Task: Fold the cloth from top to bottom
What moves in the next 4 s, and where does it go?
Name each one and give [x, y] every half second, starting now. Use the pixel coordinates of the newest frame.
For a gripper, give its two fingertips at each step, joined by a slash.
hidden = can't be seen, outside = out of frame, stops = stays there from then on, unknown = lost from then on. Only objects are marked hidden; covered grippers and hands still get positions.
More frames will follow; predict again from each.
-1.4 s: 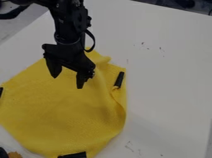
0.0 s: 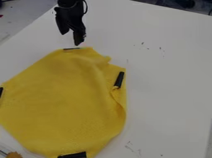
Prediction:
yellow cloth: [65, 104] [65, 104] [65, 103] [66, 102] [66, 98] [65, 92] [64, 101] [65, 102] [65, 102]
black robot gripper: [63, 34]/[77, 45] [66, 39]/[78, 49] [70, 43]/[78, 50] [73, 46]/[76, 49] [70, 44]/[72, 45] [65, 38]/[67, 38] [64, 65]/[66, 66] [69, 83]/[71, 83] [70, 92]/[73, 93]

